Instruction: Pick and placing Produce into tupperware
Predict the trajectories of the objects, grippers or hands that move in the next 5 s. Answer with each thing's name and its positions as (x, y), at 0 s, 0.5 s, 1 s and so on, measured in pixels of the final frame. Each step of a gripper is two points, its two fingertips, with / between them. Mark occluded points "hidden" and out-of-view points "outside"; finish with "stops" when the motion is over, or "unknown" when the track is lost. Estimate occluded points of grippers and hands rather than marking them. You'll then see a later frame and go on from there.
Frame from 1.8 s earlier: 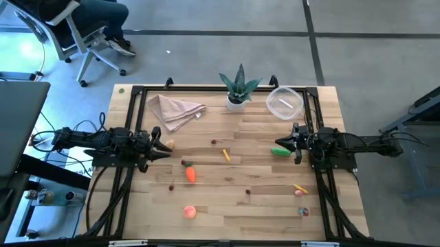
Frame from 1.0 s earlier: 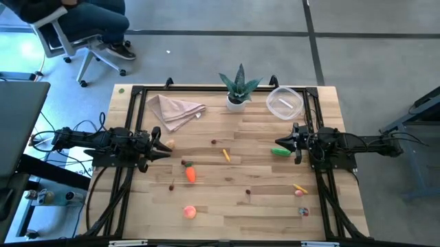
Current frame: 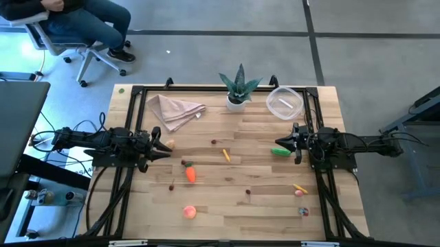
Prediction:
robot's left gripper: (172, 153)/(171, 156) (172, 153)/(171, 156) (172, 153)/(171, 156) (172, 153)/(171, 156) (172, 153)/(171, 156) (172, 153)/(171, 156) (172, 153)/(171, 156) (172, 153)/(171, 156) (173, 150)/(172, 153) (171, 145)/(171, 148) (165, 138)/(164, 142)
robot's right gripper: (275, 142)/(275, 142) (275, 142)/(275, 142) (275, 142)/(275, 142) (275, 142)/(275, 142) (275, 142)/(275, 142) (275, 142)/(275, 142) (275, 142)/(275, 142) (277, 131)/(277, 131) (300, 109)/(300, 109) (310, 107)/(310, 107) (292, 103)/(292, 103)

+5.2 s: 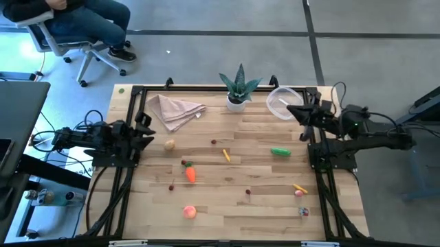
clear plastic tupperware: (285, 103) (285, 103) (285, 103) (285, 103) (285, 103) (284, 104) (280, 118) (270, 133) (261, 137) (253, 138) (244, 140)
robot's left gripper: (156, 134)/(155, 138) (156, 133)/(155, 137) (171, 119)/(172, 123) (189, 116)/(190, 119) (189, 120)/(189, 123) (186, 126)/(186, 129) stops
robot's right gripper: (286, 107)/(286, 107) (283, 100)/(283, 100) (288, 89)/(288, 89) (288, 97)/(288, 97) (287, 107)/(287, 107) (280, 114)/(280, 114) (271, 128)/(271, 128) (256, 142)/(256, 142) (246, 141)/(246, 141) (239, 142)/(239, 142) (228, 142)/(228, 142)

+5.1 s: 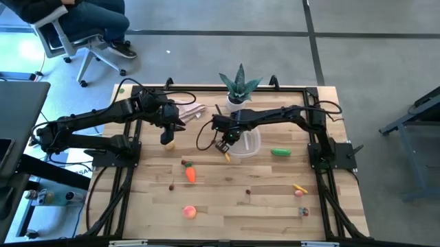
robot's left gripper: (185, 126)/(185, 129) (185, 126)/(185, 129) (185, 126)/(185, 129) (185, 126)/(185, 129) (186, 131)/(186, 134) (179, 134)/(178, 137) (175, 136)/(175, 140) stops
robot's right gripper: (228, 142)/(228, 142) (235, 140)/(235, 140) (249, 137)/(249, 137) (268, 129)/(268, 129) (280, 148)/(280, 148) (274, 144)/(274, 144) (275, 144)/(275, 144) (280, 145)/(282, 141) (281, 149)/(284, 143) (278, 153)/(281, 146) (278, 156)/(281, 150)

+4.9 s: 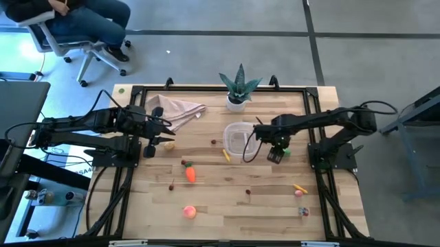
green toy cucumber: (280, 152) (280, 152) (280, 152) (284, 154) (284, 155) (284, 155) (276, 151) (256, 140) (241, 132) (241, 134) (241, 136)
robot's right gripper: (278, 155)/(280, 149) (282, 155)/(285, 150) (281, 155)/(283, 150) (283, 159)/(286, 154) (282, 159)/(285, 154) (282, 159)/(284, 154) (278, 157)/(280, 153) (262, 147)/(264, 142) (234, 135)/(236, 130) (237, 139)/(239, 134) (238, 140)/(240, 136)

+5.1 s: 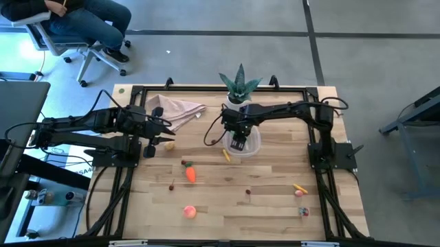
robot's right gripper: (238, 141)/(240, 136) (238, 142)/(240, 137) (236, 143)/(239, 135) (242, 138)/(246, 130) (272, 142)/(280, 136) (292, 181)/(301, 178) (293, 188)/(301, 185) (295, 189)/(303, 185) stops

